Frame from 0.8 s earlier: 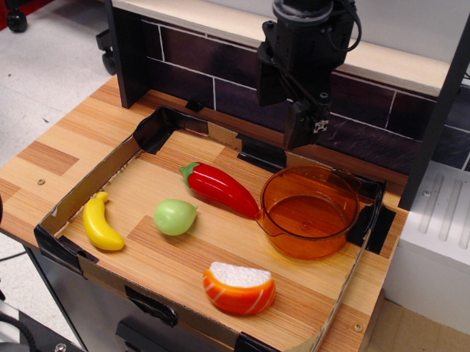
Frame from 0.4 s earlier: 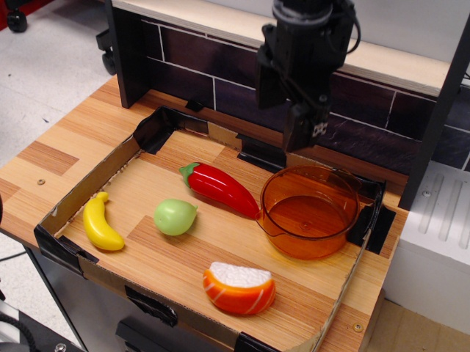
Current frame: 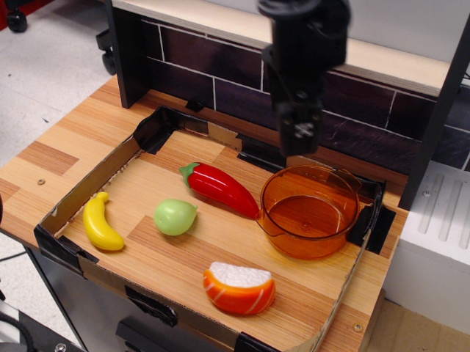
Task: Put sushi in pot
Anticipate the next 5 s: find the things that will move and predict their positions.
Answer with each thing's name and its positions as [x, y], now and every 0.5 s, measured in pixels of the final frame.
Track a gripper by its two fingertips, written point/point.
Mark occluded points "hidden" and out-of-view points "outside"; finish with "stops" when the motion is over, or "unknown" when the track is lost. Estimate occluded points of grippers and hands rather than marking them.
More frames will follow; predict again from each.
orange and white salmon sushi: [239, 288] [239, 288] [239, 288] [239, 288] [239, 288] [239, 288] [263, 253] [292, 210] [310, 188] [312, 199] [313, 211]
black robot gripper: [299, 154]/[283, 111] [246, 203]/[254, 155] [201, 250]/[226, 199] [217, 287]/[241, 237] [225, 306]/[247, 258] [228, 314]/[246, 273] [254, 277]/[268, 241] [286, 232]/[296, 199] [306, 209]/[314, 177] [311, 202]/[317, 168] [316, 185]/[320, 145]

